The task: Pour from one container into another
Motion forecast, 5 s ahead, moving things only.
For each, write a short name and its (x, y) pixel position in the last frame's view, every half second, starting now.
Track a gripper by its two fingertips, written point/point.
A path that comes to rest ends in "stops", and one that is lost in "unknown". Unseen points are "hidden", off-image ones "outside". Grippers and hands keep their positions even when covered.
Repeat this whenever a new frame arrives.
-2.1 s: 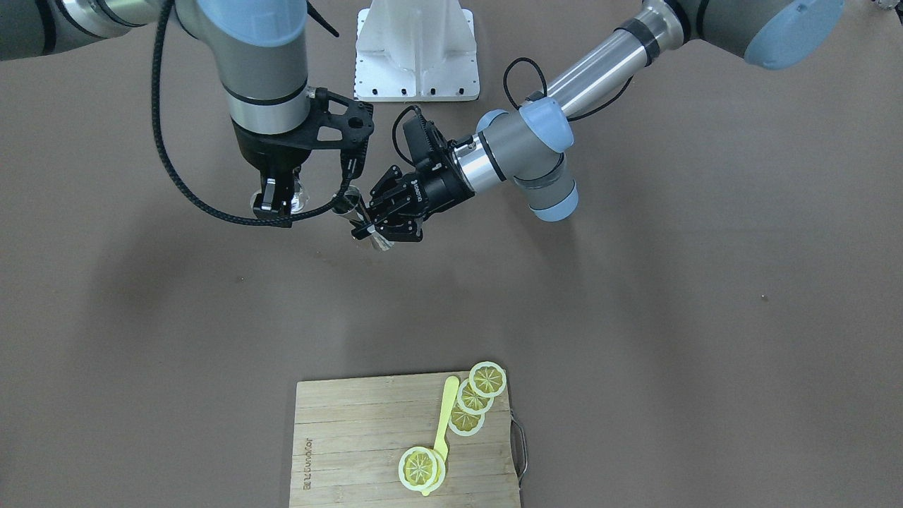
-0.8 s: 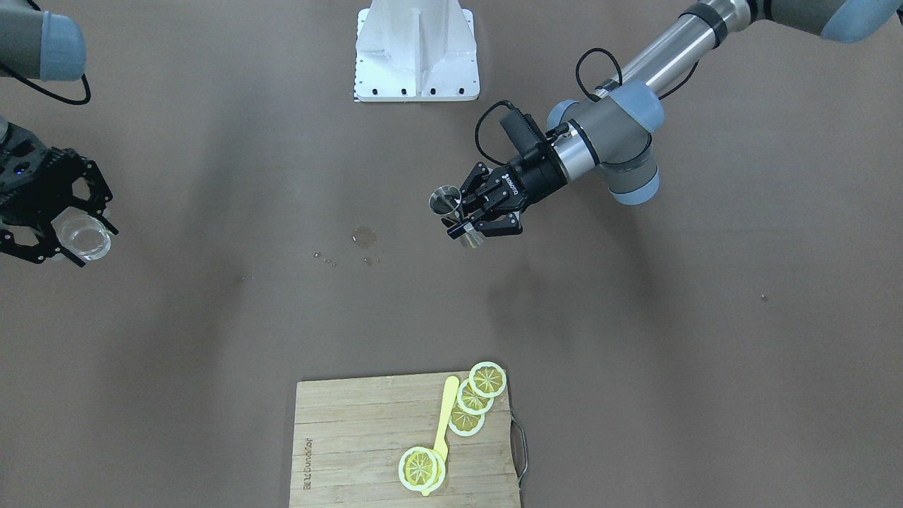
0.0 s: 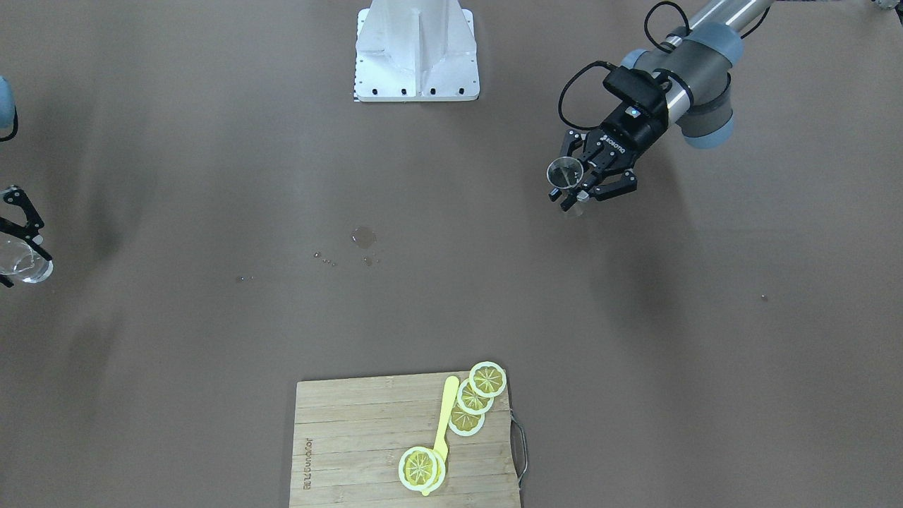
clear glass measuring cup: (23, 261) (24, 267) (30, 272) (40, 277) (48, 281) stops
steel double-cone jigger: (569, 185) (608, 189) (636, 194) (657, 201) (676, 207) (688, 213) (697, 216) (701, 218) stops
robot's left gripper: (558, 209)/(549, 201) (601, 213)/(590, 207) (642, 213)/(630, 209) (662, 220)/(649, 218) (675, 229)/(663, 227) (688, 234)/(676, 234) (698, 234)/(686, 234) (703, 237)/(691, 238) stops
robot's right gripper: (45, 263)/(11, 286) (38, 269)/(5, 291) (55, 275)/(24, 296) (64, 280)/(34, 300) (69, 284)/(39, 304) (71, 284)/(42, 305) (73, 283)/(43, 304) (83, 273)/(35, 308) (81, 258)/(34, 295) (31, 245)/outside outside

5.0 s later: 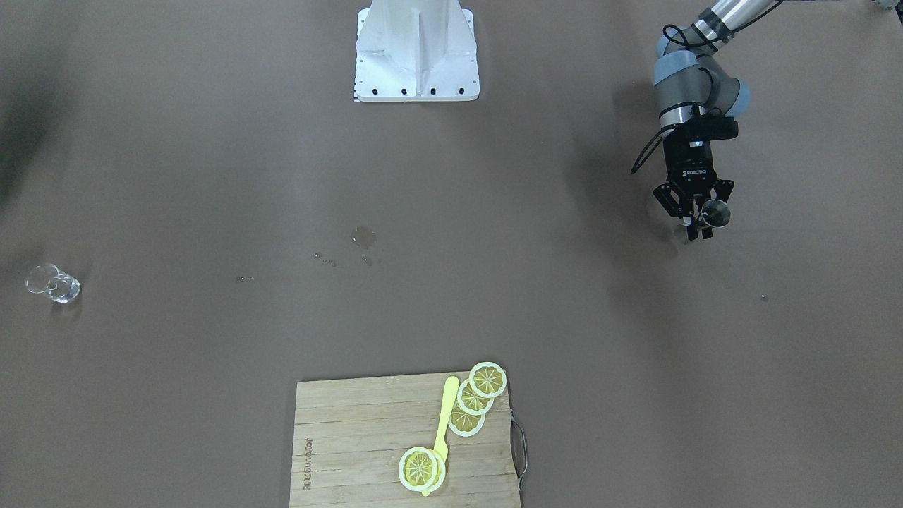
robot's left gripper: (707, 239)/(695, 240) (705, 240)/(693, 241) (701, 242)/(689, 243) (695, 244)/(684, 244) (693, 244)/(682, 244) (692, 243)/(680, 244) (696, 242)/(676, 243) (698, 240)/(670, 242) (702, 236)/(663, 238) (710, 227)/(660, 228) (721, 213)/(669, 214)

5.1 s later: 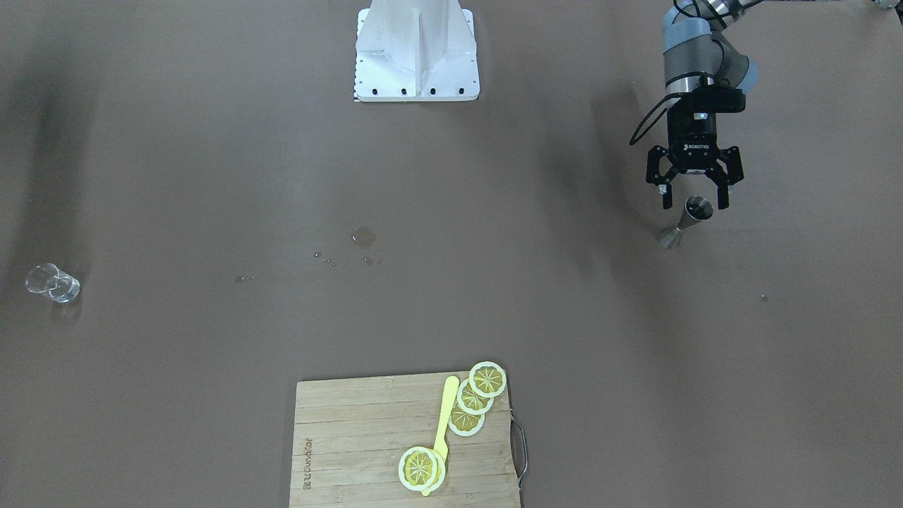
robot's left gripper: (722, 210)/(670, 210) (729, 189)/(674, 186) (726, 184)/(668, 176) (713, 200)/(657, 184) (718, 228)/(660, 209) (726, 245)/(667, 223) (761, 265)/(700, 241) (832, 256)/(772, 236) (896, 207)/(840, 195) outside/(870, 152) outside/(875, 141)

